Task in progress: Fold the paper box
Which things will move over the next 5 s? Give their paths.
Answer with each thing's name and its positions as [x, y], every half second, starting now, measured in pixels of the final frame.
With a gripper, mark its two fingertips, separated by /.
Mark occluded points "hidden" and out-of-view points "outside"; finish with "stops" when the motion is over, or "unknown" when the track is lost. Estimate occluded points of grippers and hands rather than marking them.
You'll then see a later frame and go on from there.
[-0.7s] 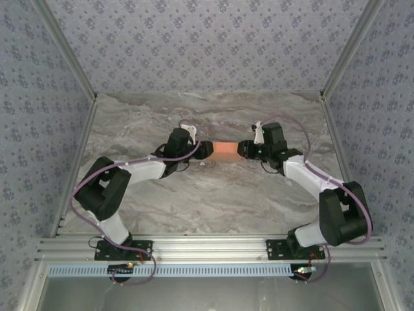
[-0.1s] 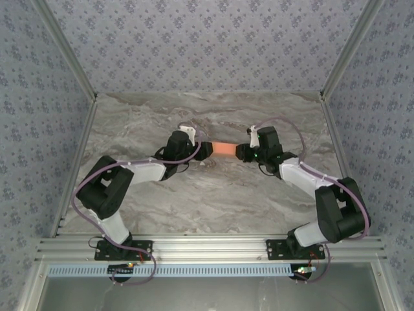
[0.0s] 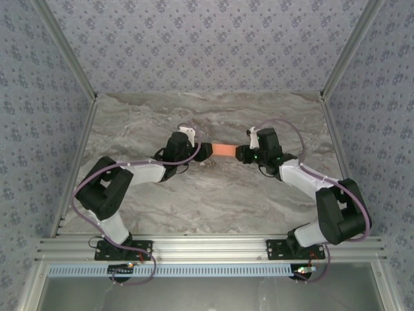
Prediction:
robot's left gripper: [203, 146]/[212, 147] [201, 159]/[211, 159] [198, 160]/[209, 160] [171, 147]/[187, 148] [137, 145]/[159, 143] [114, 152]/[138, 147] [118, 151]/[140, 149] stops
robot's right gripper: [236, 151]/[241, 151] [234, 165]/[239, 164] [235, 166]/[245, 164] [252, 153]/[270, 151] [278, 150]/[304, 152] [287, 158]/[311, 162] [282, 152]/[305, 155] [278, 151]/[300, 153] [279, 148]/[301, 150] stops

